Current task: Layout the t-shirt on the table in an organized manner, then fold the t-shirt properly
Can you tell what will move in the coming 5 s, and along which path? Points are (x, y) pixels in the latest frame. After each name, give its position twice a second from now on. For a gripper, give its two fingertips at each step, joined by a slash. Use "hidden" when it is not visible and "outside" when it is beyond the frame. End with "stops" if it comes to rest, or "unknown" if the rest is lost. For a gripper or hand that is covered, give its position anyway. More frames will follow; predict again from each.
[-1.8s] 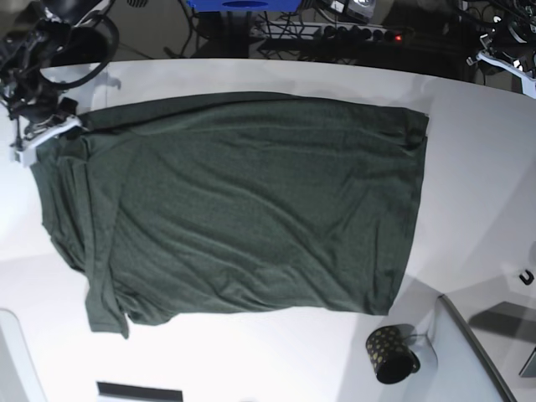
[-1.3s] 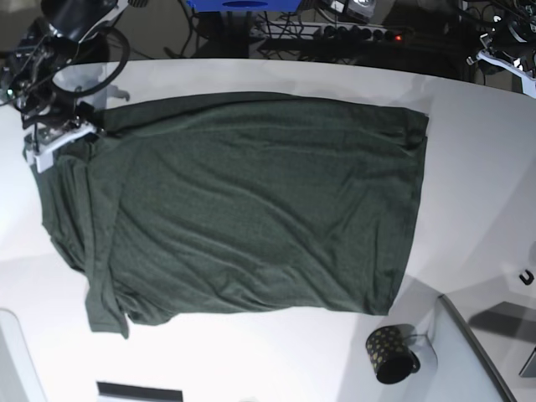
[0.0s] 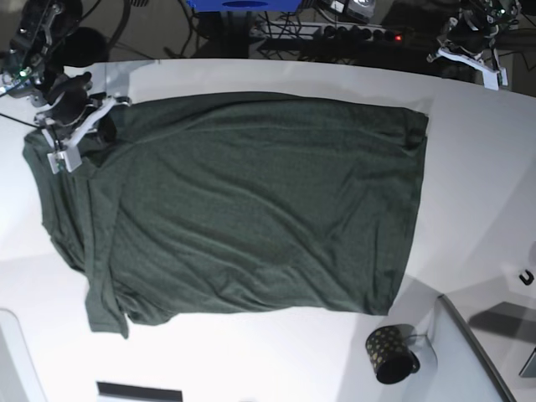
robot's left gripper: (444, 74)/(440, 76) (466, 94)/(442, 103) (448, 117)/(424, 129) (421, 126)/(408, 131) (416, 115)/(415, 116) (426, 103)/(425, 103) (421, 122)/(420, 122) (411, 151)/(411, 152) (402, 168)/(401, 168) (411, 177)/(410, 177) (445, 145)/(426, 164)

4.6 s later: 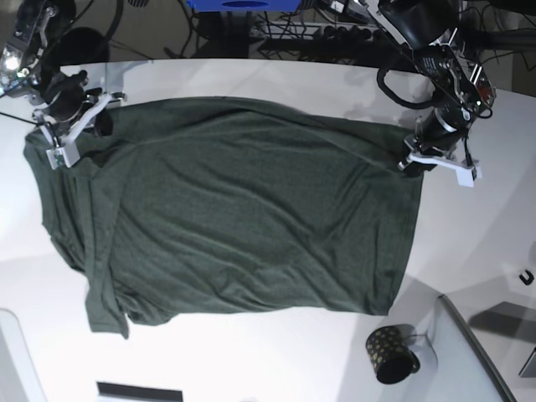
robot's left gripper: (413, 171)/(407, 175) (458, 141)/(439, 160) (494, 79)/(494, 79) (494, 76)/(494, 76) (493, 76)/(493, 76) (472, 93)/(472, 93) (442, 103)/(422, 116) (419, 121)/(397, 132) (408, 134)/(388, 146) (384, 135)/(383, 135) (395, 133)/(394, 133)
robot's right gripper: (114, 138)/(113, 138) (120, 130)/(119, 130) (219, 123)/(218, 124) (217, 118)/(217, 118) (197, 156)/(197, 156) (183, 157)/(183, 158) (144, 161)/(136, 164) (115, 155)/(107, 157) (82, 156)/(74, 156) (41, 149)/(21, 133) (50, 157)/(37, 136)

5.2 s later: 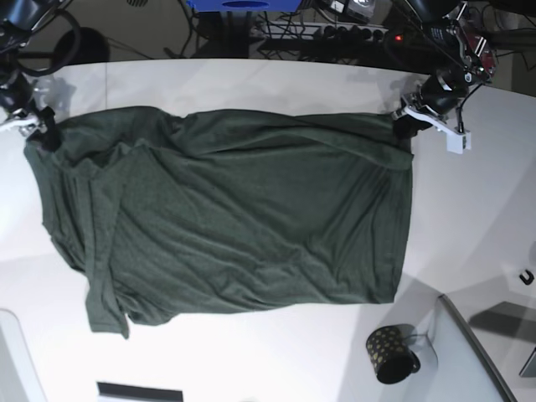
dark green t-shirt: (224, 209) (226, 202) (230, 195) (231, 194) (232, 186) (232, 181) (233, 176) (233, 172) (233, 172) (233, 172) (235, 177)
robot's left gripper: (401, 131)/(400, 131) (408, 121)/(407, 122) (430, 130)/(429, 131) (428, 114)/(427, 115) (432, 119)/(431, 119) (435, 100)/(433, 100) (432, 93)/(431, 93) (463, 82)/(440, 88) (479, 112)/(479, 112) (431, 177)/(431, 177) (405, 177)/(405, 177)
robot's right gripper: (58, 151)/(48, 139) (59, 139)/(58, 138) (53, 149)/(52, 148) (54, 137)/(53, 136) (55, 144)/(54, 143) (51, 129)/(50, 128) (61, 115)/(60, 114) (64, 123)/(52, 106) (37, 150)/(18, 143) (99, 161)/(99, 161) (100, 178)/(99, 178)

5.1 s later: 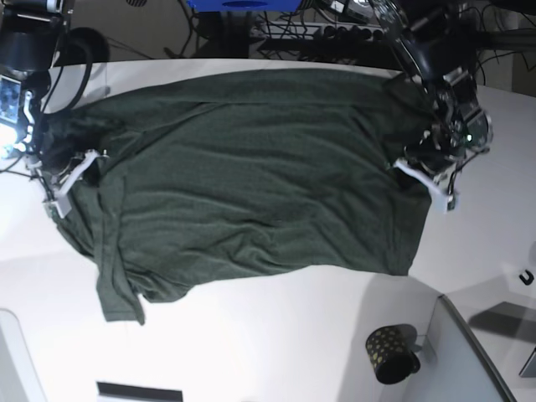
robot's left gripper: (402, 186)/(402, 186) (414, 208)/(414, 208) (416, 183)/(416, 183) (416, 152)/(407, 153) (422, 135)/(414, 136) (423, 127)/(414, 127) (440, 128)/(431, 128) (428, 122)/(420, 123) (431, 111)/(423, 111) (446, 124)/(437, 124) (475, 105)/(467, 107)
robot's right gripper: (99, 179)/(99, 179) (85, 182)/(84, 182) (83, 180)/(83, 180) (93, 148)/(92, 148) (90, 135)/(89, 135) (86, 116)/(86, 116) (84, 128)/(84, 128) (37, 134)/(36, 134) (52, 106)/(52, 106) (37, 152)/(37, 152) (88, 276)/(75, 274)

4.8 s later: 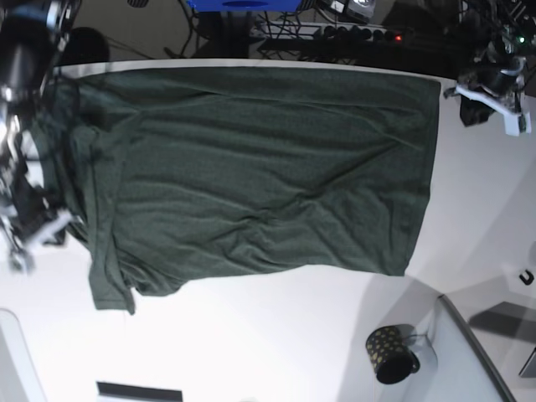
robot's left gripper: (474, 120)/(466, 122) (494, 97)/(486, 99) (492, 98)/(485, 100) (492, 98)/(485, 100) (491, 97)/(484, 100) (490, 96)/(483, 98) (487, 90)/(479, 93) stops
robot's right gripper: (69, 245)/(59, 244) (114, 259)/(91, 257) (106, 259)/(97, 258) (102, 256)/(102, 256) (94, 264)/(82, 263) (97, 259)/(83, 256) (100, 262)/(85, 260) (98, 260)/(93, 259) (103, 251)/(92, 249) (103, 255)/(90, 253) (97, 255)/(95, 254)

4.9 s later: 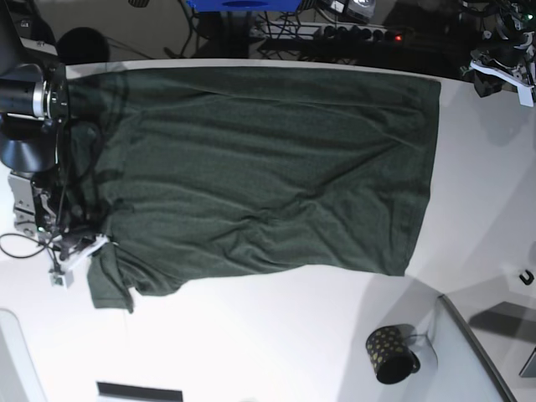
robot's left gripper: (488, 90)/(480, 93) (488, 90)/(481, 93) (488, 90)/(481, 93) (488, 93)/(481, 96) (488, 90)/(481, 93) (491, 92)/(484, 94) (489, 93)/(481, 96) (428, 123)/(420, 125) (432, 115)/(424, 117) (437, 112)/(429, 113) (437, 108)/(429, 109)
robot's right gripper: (100, 255)/(93, 254) (94, 264)/(93, 264) (102, 257)/(101, 257) (164, 203)/(163, 203) (249, 157)/(248, 158) (254, 123)/(242, 135) (98, 151)/(97, 151) (48, 135)/(47, 135) (33, 125)/(32, 125) (56, 158)/(56, 158) (50, 148)/(49, 148)

